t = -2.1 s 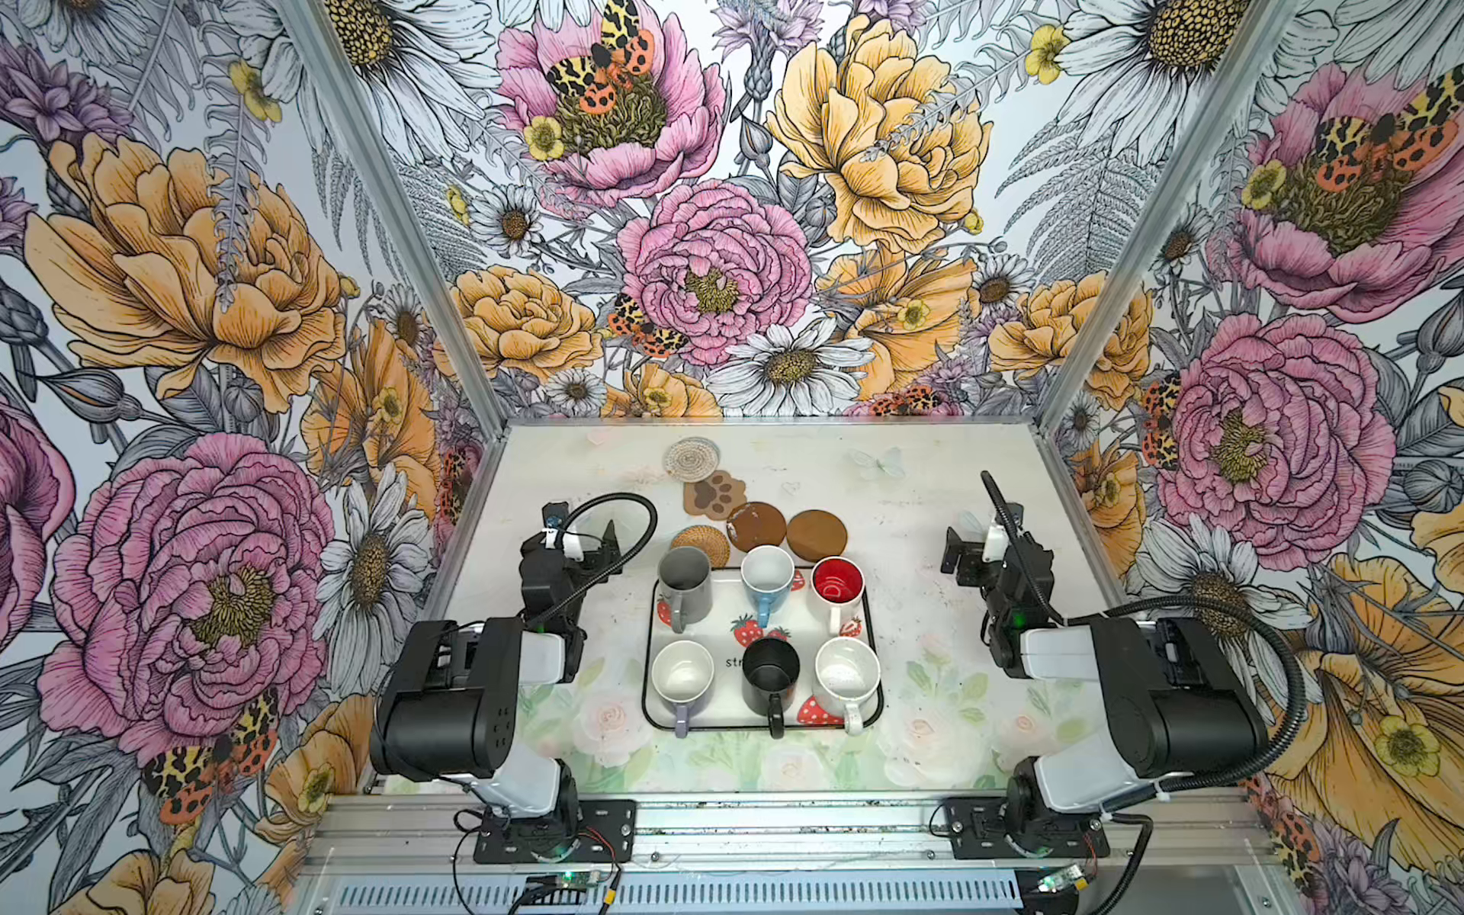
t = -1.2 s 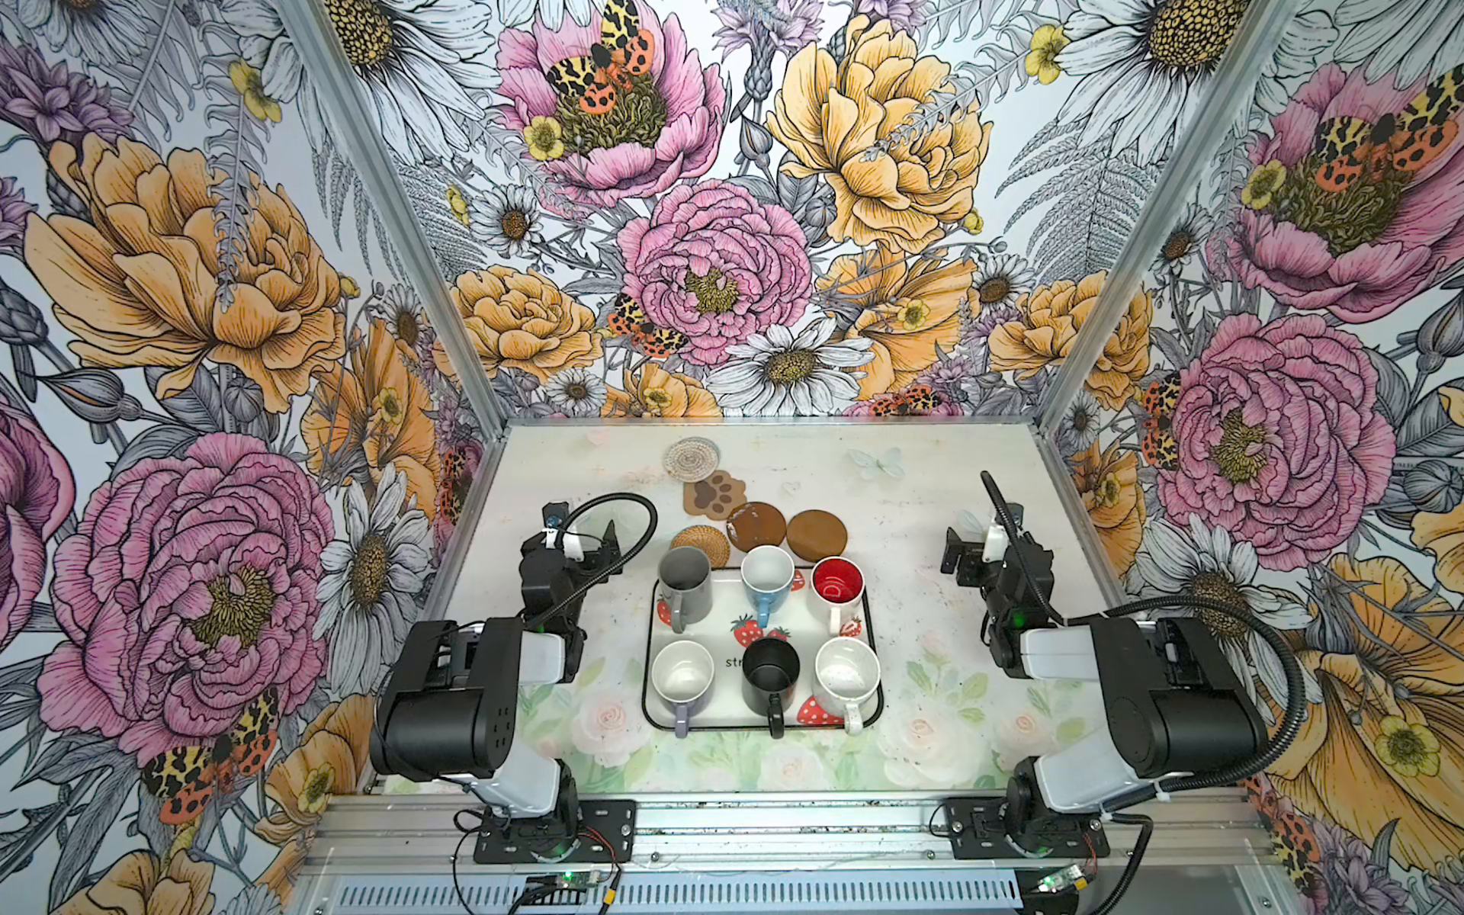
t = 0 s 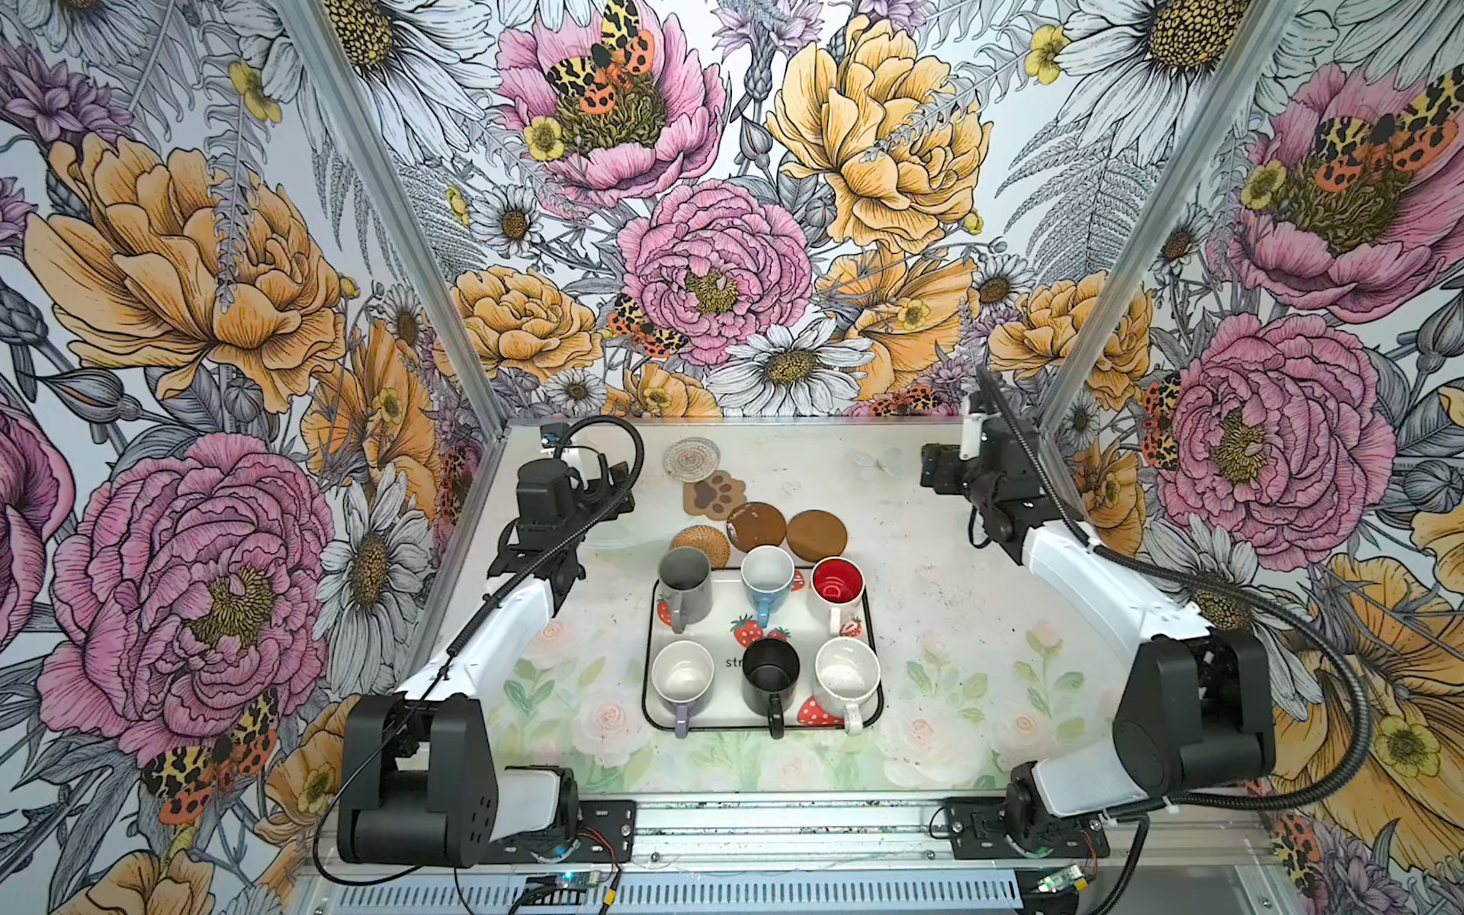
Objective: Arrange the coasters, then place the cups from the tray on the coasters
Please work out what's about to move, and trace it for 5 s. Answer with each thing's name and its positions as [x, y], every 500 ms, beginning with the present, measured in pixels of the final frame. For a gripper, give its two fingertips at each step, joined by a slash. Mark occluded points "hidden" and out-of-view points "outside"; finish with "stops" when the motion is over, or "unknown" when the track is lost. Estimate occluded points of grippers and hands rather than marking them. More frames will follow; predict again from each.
plain brown round wooden coaster: [817, 535] [817, 535] [817, 535] [817, 535] [817, 536] [819, 537] [840, 530] [867, 521] [891, 517] [903, 518] [906, 519]
left gripper: [581, 469]/[627, 469] [654, 492]/[689, 501] stops
right gripper: [924, 460]/[952, 453] [794, 492]/[801, 476] [782, 524]/[787, 509] [787, 535]/[791, 522] [787, 538]/[791, 527] [787, 540]/[791, 530] [805, 528]/[810, 519] [833, 515]/[839, 506] [856, 509]/[863, 500] [869, 509]/[876, 500] [862, 499]/[869, 487]

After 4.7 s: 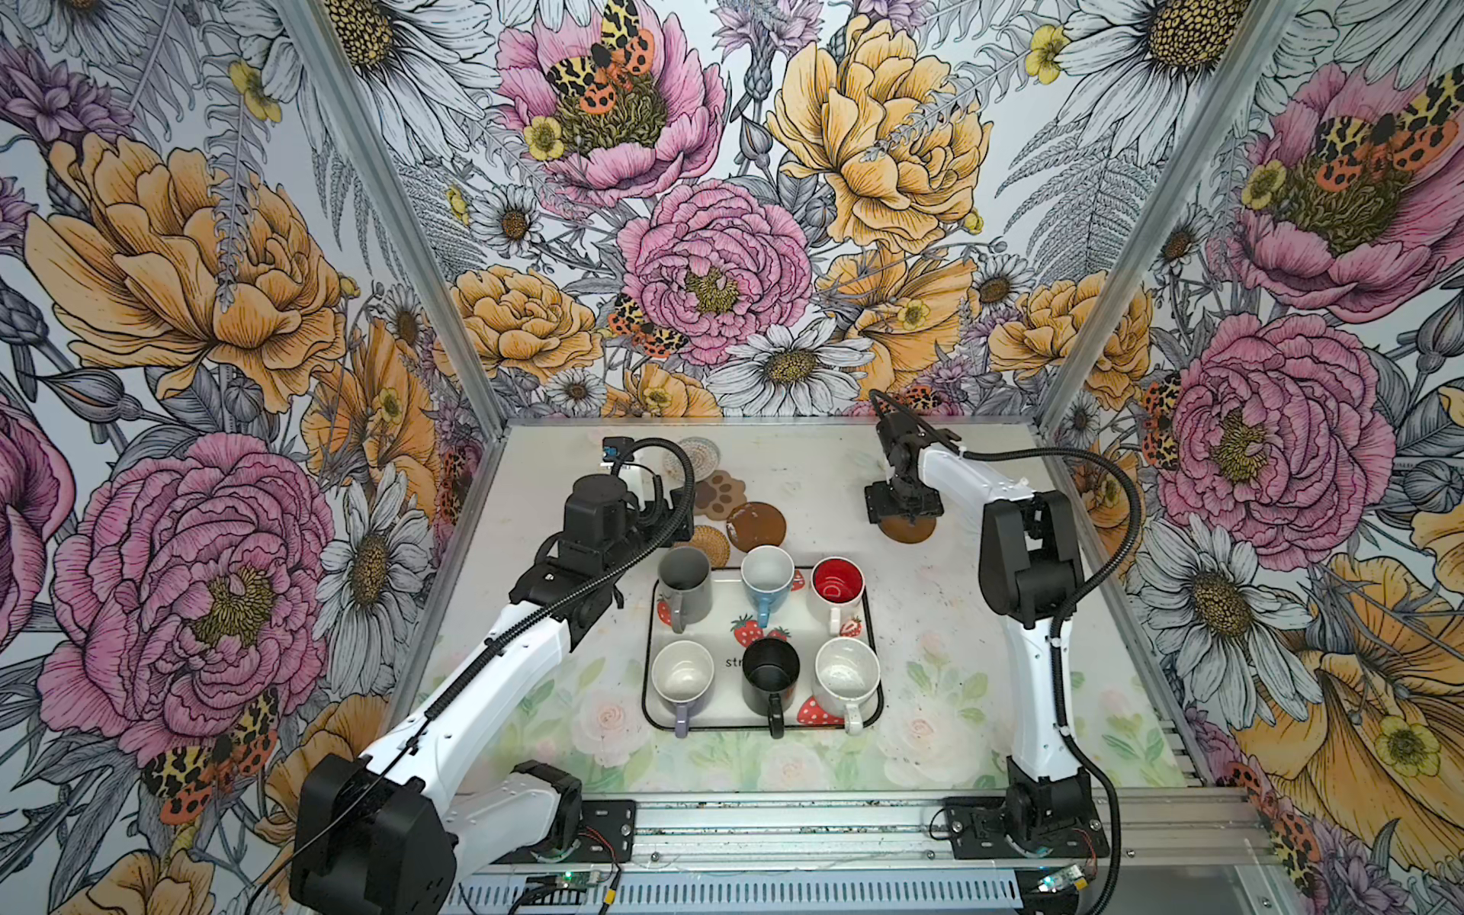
dark brown glossy round coaster: [757, 526] [757, 526] [757, 526] [757, 526] [757, 526] [757, 526] [761, 526] [784, 516] [812, 506] [833, 502] [846, 502]
tan woven round coaster: [700, 549] [700, 549] [700, 549] [700, 549] [700, 549] [700, 547] [705, 543] [732, 537] [759, 522] [776, 510] [789, 509]
paw-shaped cork coaster: [714, 494] [714, 494] [714, 494] [714, 494] [714, 494] [714, 494] [714, 494] [721, 491] [732, 484] stops
right gripper: [872, 510]/[878, 501] [856, 492]/[862, 478] [771, 503]/[776, 489] [736, 516]/[741, 502] [720, 533]/[723, 519] [718, 539]/[720, 527] [722, 536]/[724, 525] [745, 522]/[747, 510] [773, 508]/[777, 497] [794, 500]/[799, 489] [807, 500]/[812, 488]

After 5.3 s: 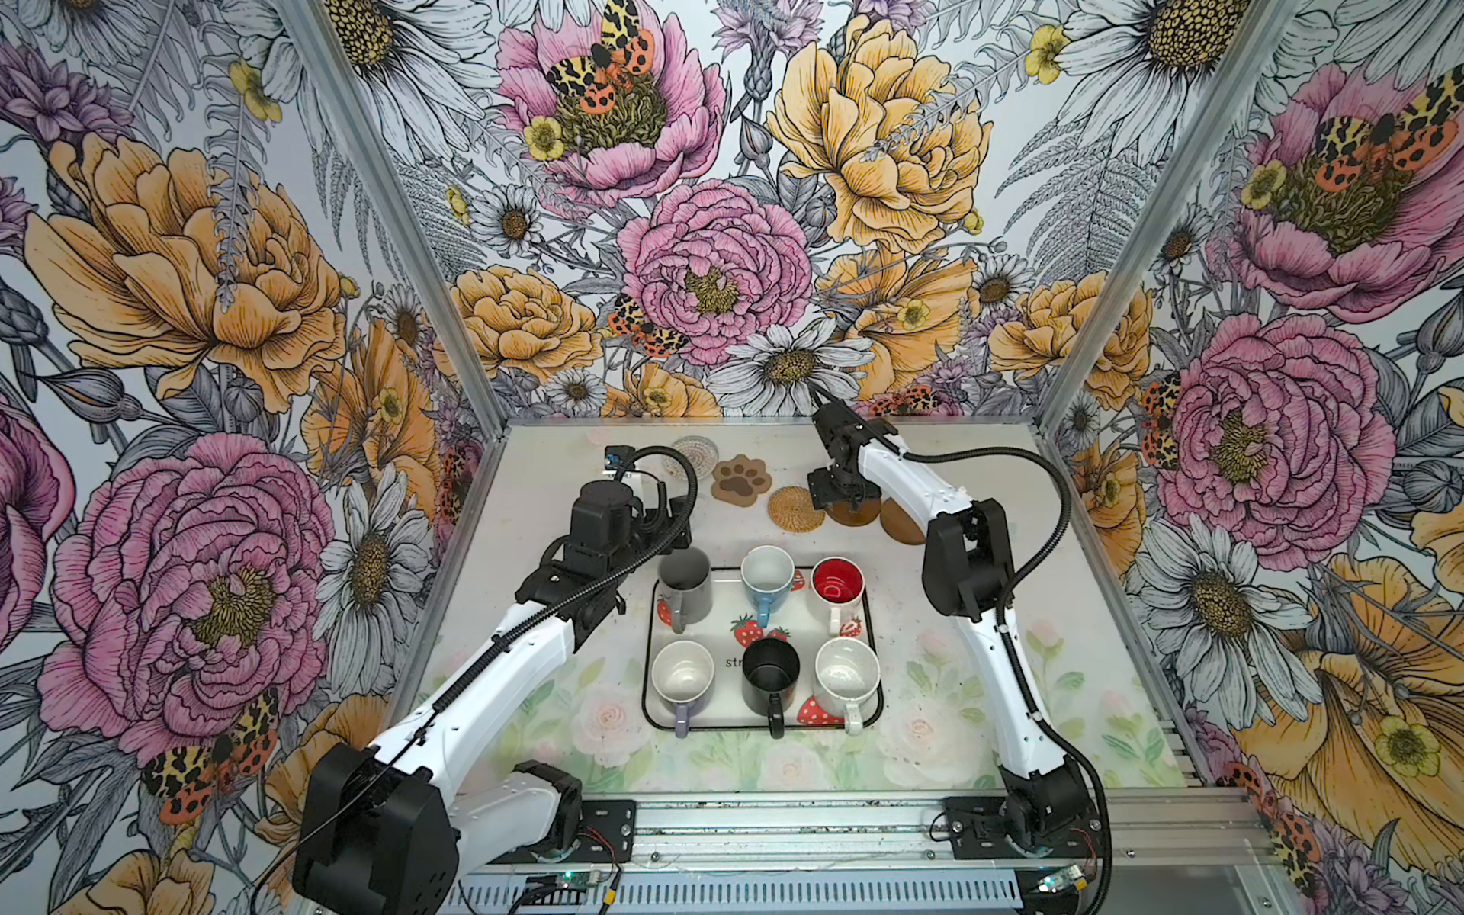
left gripper: [659, 508]/[689, 519] [693, 484]/[719, 495] [727, 461]/[749, 470] [766, 476]/[780, 480] [782, 492]/[794, 496] [783, 500]/[795, 502] [785, 507]/[797, 509] [786, 508]/[798, 510] [785, 498]/[796, 501] stops
right gripper: [814, 501]/[819, 490] [840, 489]/[846, 478] [866, 477]/[872, 466] [904, 528]/[910, 519] [906, 535]/[913, 526] [915, 530]/[921, 521] [920, 525]/[926, 515] [927, 521]/[931, 511] stops

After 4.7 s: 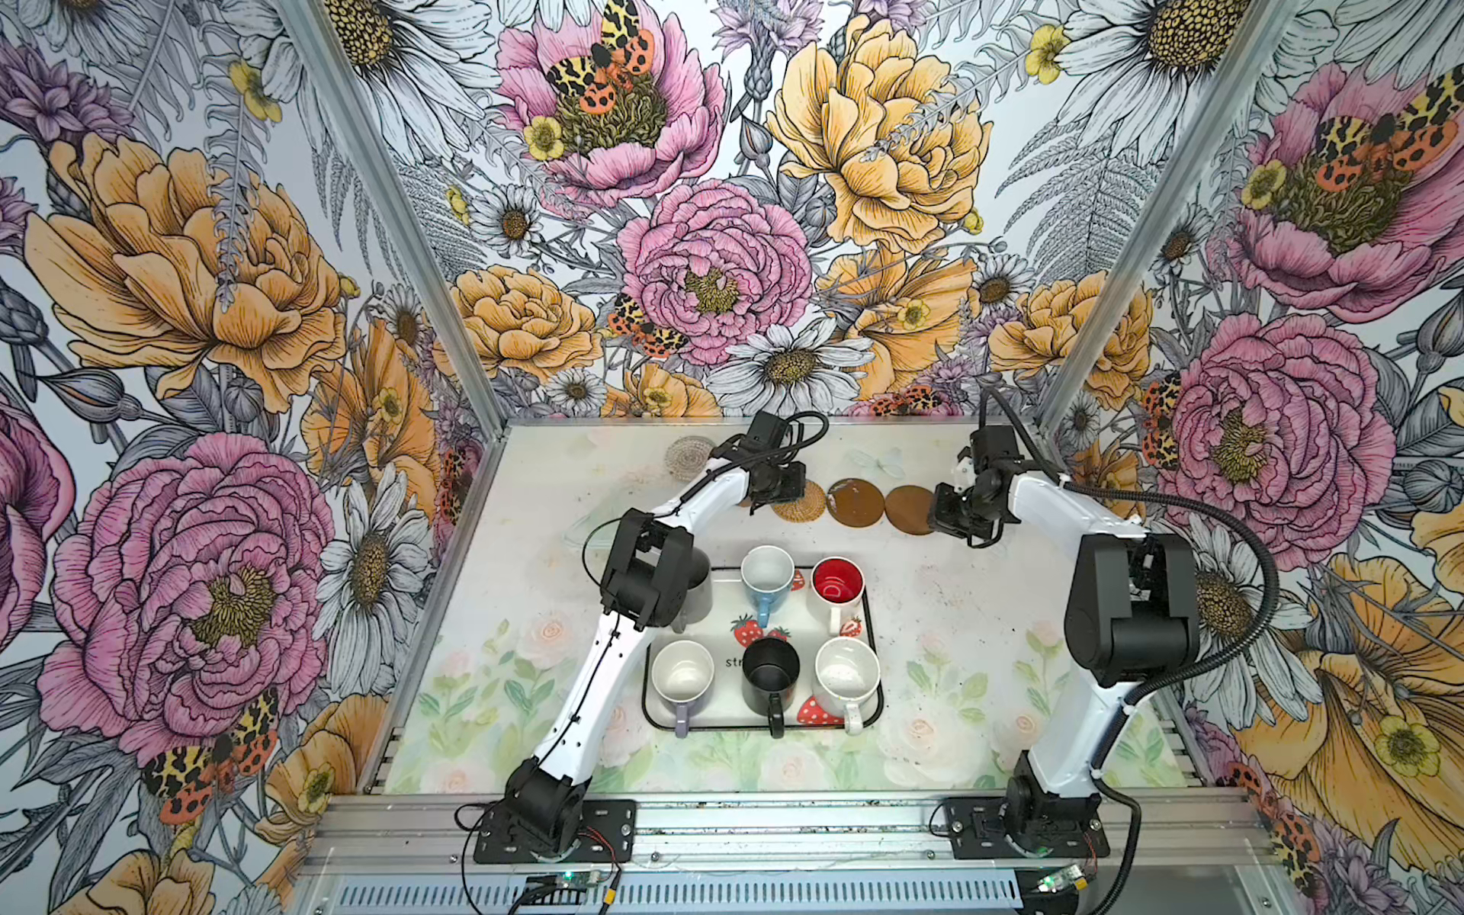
left gripper: [787, 496]/[798, 499] [791, 496]/[802, 499] [794, 496]/[805, 499] [792, 495]/[804, 497] [766, 464]/[778, 467] [753, 453]/[764, 455] [752, 460]/[763, 462] [751, 468]/[762, 471] [746, 475]/[758, 477] [744, 475]/[756, 477] [737, 450]/[748, 452]

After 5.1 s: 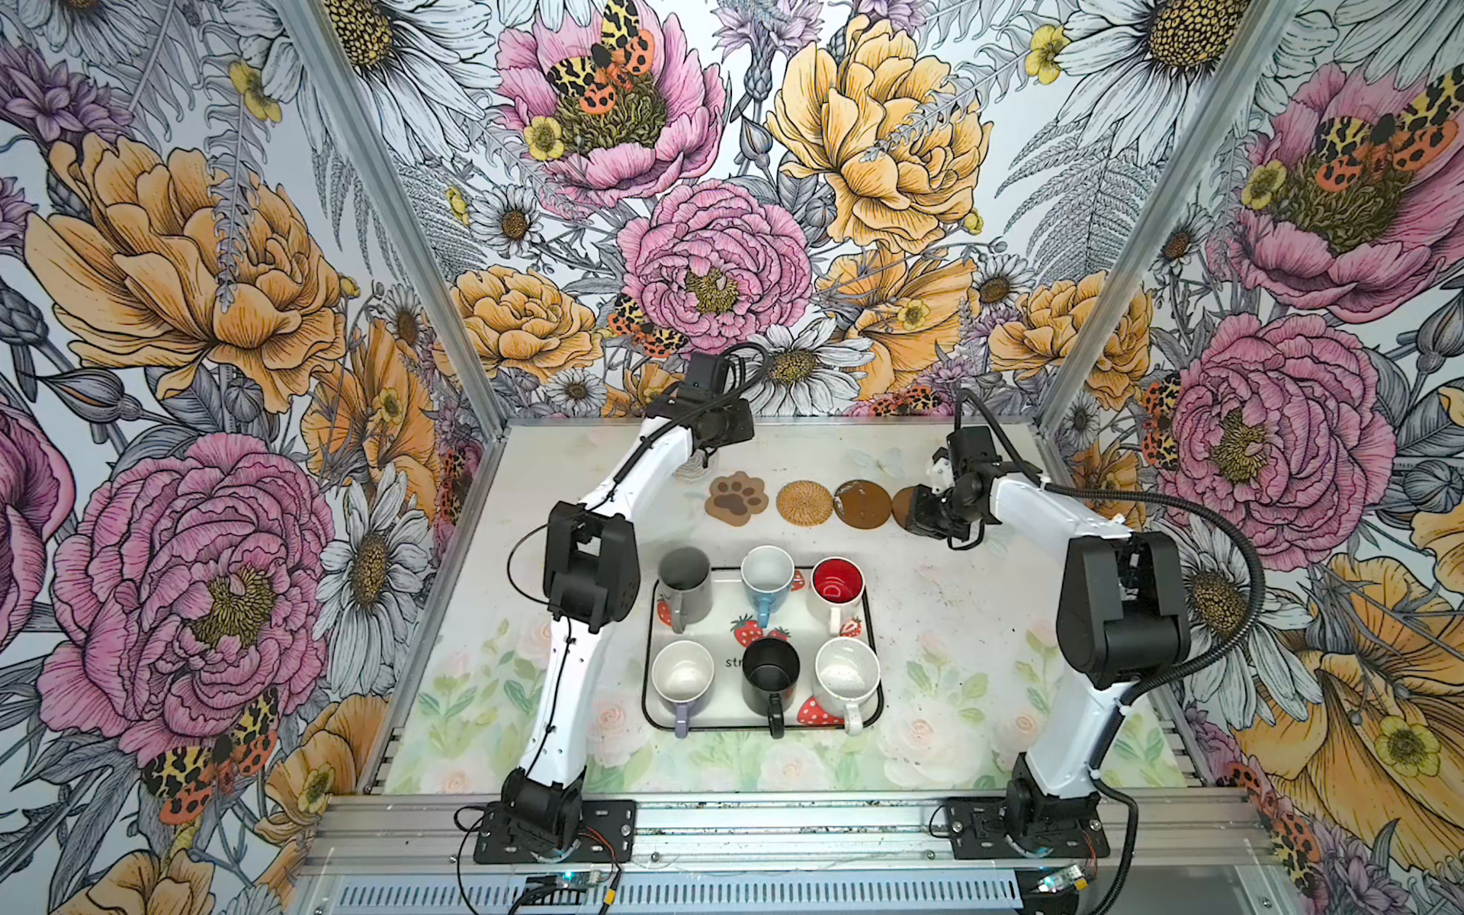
left gripper: [732, 441]/[743, 444] [673, 506]/[684, 508] [705, 501]/[716, 503] [713, 502]/[725, 504] [722, 503]/[734, 505] [727, 503]/[739, 506] [727, 506]/[739, 508] [725, 487]/[737, 490] [693, 454]/[705, 457] [666, 461]/[677, 463] [667, 464]/[679, 465]

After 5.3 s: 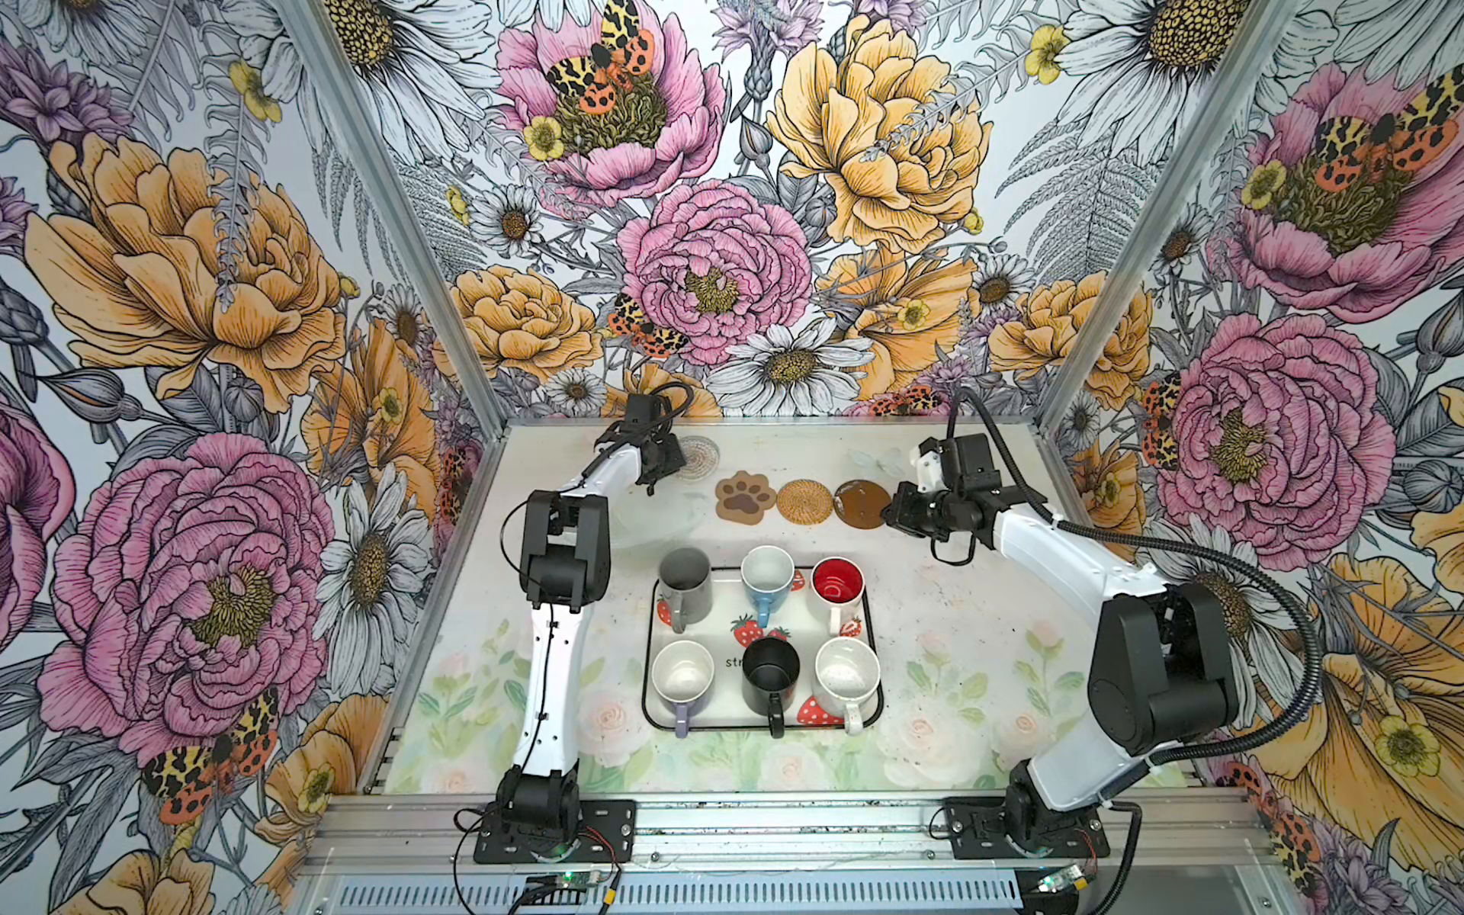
off-white woven round coaster: [691, 457] [689, 458] [686, 460] [656, 479] [630, 495] stops
left gripper: [668, 467]/[679, 467] [666, 465]/[677, 466] [663, 462]/[673, 464] [633, 481]/[642, 483] [607, 497]/[617, 499] [599, 502]/[612, 501] [641, 477]/[654, 477] [685, 457]/[697, 460] [702, 463]/[713, 466] [698, 471]/[709, 474] [689, 480]/[700, 483]

